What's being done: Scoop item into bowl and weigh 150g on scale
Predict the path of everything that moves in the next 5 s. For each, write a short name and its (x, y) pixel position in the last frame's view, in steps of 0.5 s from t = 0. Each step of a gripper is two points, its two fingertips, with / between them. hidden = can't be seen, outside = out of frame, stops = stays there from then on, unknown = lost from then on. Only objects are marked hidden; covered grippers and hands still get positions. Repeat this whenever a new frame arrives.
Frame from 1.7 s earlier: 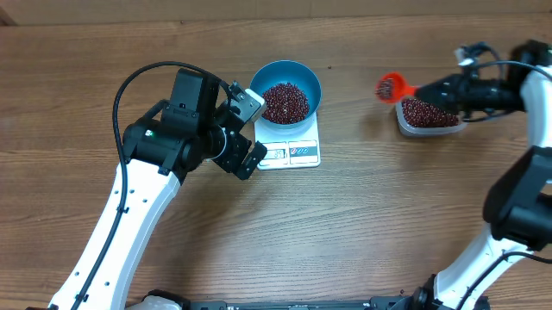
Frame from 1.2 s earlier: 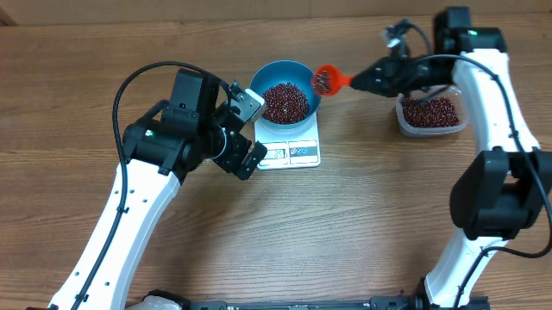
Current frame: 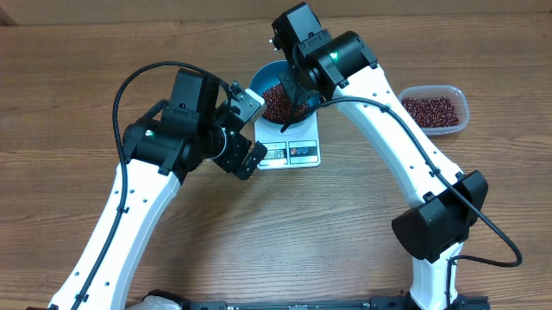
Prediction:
red measuring scoop with blue handle tip: (292, 79) (359, 70) (427, 61) (453, 75) (450, 101) (441, 108) (430, 110) (431, 106) (443, 100) (399, 95) (342, 82)
robot's right gripper: (308, 82)/(308, 82) (312, 83)/(312, 83) (423, 63)/(423, 63) (468, 92)/(468, 92) (453, 107)/(453, 107) (445, 113)/(445, 113) (423, 113)/(423, 113) (436, 110)/(436, 110) (452, 107)/(452, 107) (406, 101)/(406, 101) (347, 83)/(347, 83)

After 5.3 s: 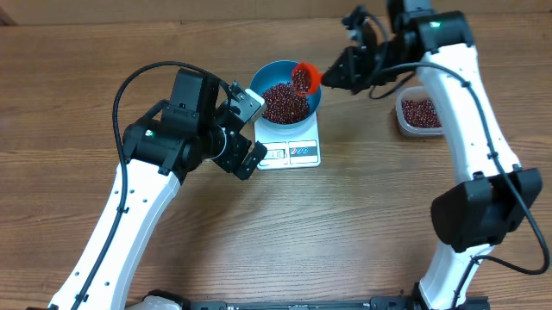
red measuring scoop with blue handle tip: (317, 79) (301, 74) (296, 74) (302, 70) (410, 62) (438, 82) (452, 100) (450, 108) (446, 110) (437, 110) (428, 111)
robot's right gripper: (324, 86)/(324, 86) (310, 87)/(310, 87) (313, 80)/(313, 80) (312, 82)/(312, 82) (414, 73)/(414, 73) (459, 94)/(459, 94) (453, 107)/(453, 107) (454, 110)/(454, 110) (447, 114)/(447, 114) (438, 116)/(438, 116) (425, 115)/(425, 115)

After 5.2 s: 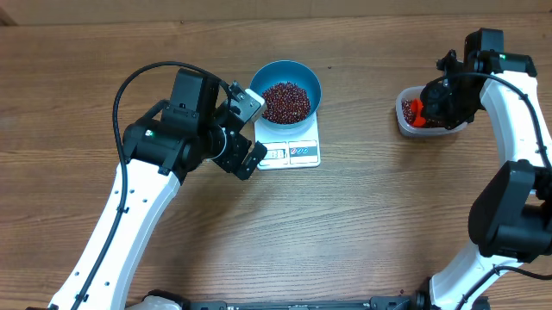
red measuring scoop with blue handle tip: (424, 111) (422, 111) (423, 110) (441, 104) (429, 95) (384, 90) (328, 77) (306, 72) (306, 70) (307, 68) (332, 68)
robot's right gripper: (425, 117)/(425, 117) (420, 118)/(420, 118) (424, 115)/(424, 115) (448, 109)/(448, 109) (440, 103)/(440, 103) (389, 93)/(389, 93) (335, 83)/(335, 83) (316, 86)/(316, 86) (317, 81)/(317, 81) (313, 83)/(313, 83) (339, 75)/(339, 75)

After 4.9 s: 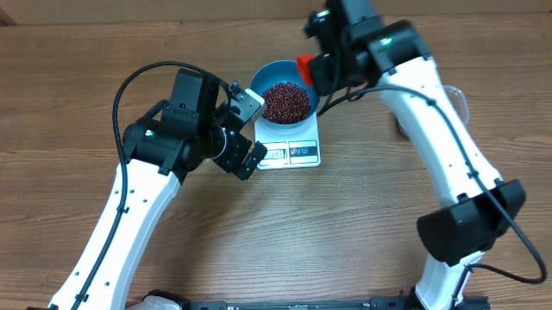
red measuring scoop with blue handle tip: (312, 70) (411, 60) (447, 96) (448, 110) (434, 113) (424, 109) (434, 104) (443, 98) (427, 91) (381, 82) (334, 72)
robot's right gripper: (323, 80)/(323, 80) (419, 71)/(419, 71) (450, 100)/(450, 100) (449, 113)/(449, 113) (431, 114)/(431, 114) (422, 113)/(422, 113) (445, 106)/(445, 106) (456, 103)/(456, 103) (446, 97)/(446, 97) (393, 86)/(393, 86) (343, 77)/(343, 77)

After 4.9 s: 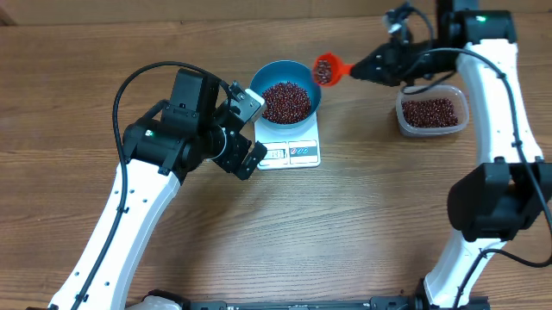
red measuring scoop with blue handle tip: (340, 70) (312, 81) (313, 76) (313, 71) (321, 64) (317, 63) (317, 63) (343, 54) (415, 53) (455, 88) (448, 95)
robot's right gripper: (352, 76)/(352, 76) (321, 85)/(321, 85) (311, 80)/(311, 80) (310, 82)/(310, 82) (329, 70)/(329, 70) (327, 69)/(327, 69) (326, 69)/(326, 69) (354, 58)/(354, 58) (432, 63)/(432, 63) (459, 93)/(459, 93) (450, 96)/(450, 96)

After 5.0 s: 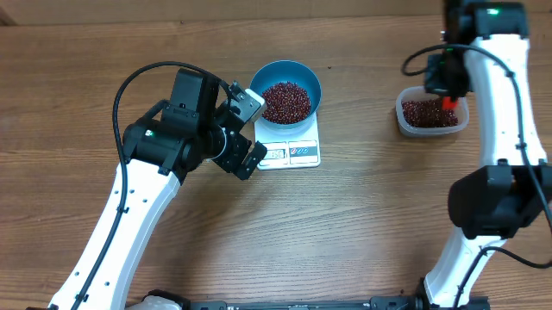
red measuring scoop with blue handle tip: (448, 95) (447, 94) (446, 95) (445, 111) (445, 122) stops
robot's right gripper: (450, 96)/(450, 96) (446, 95)/(446, 95) (446, 98)/(447, 98) (419, 104)/(451, 124) (434, 121)/(472, 140) (456, 116)/(501, 135) (423, 94)/(480, 102) (420, 96)/(477, 103) (420, 60)/(483, 61) (422, 103)/(481, 100) (401, 156)/(451, 151)

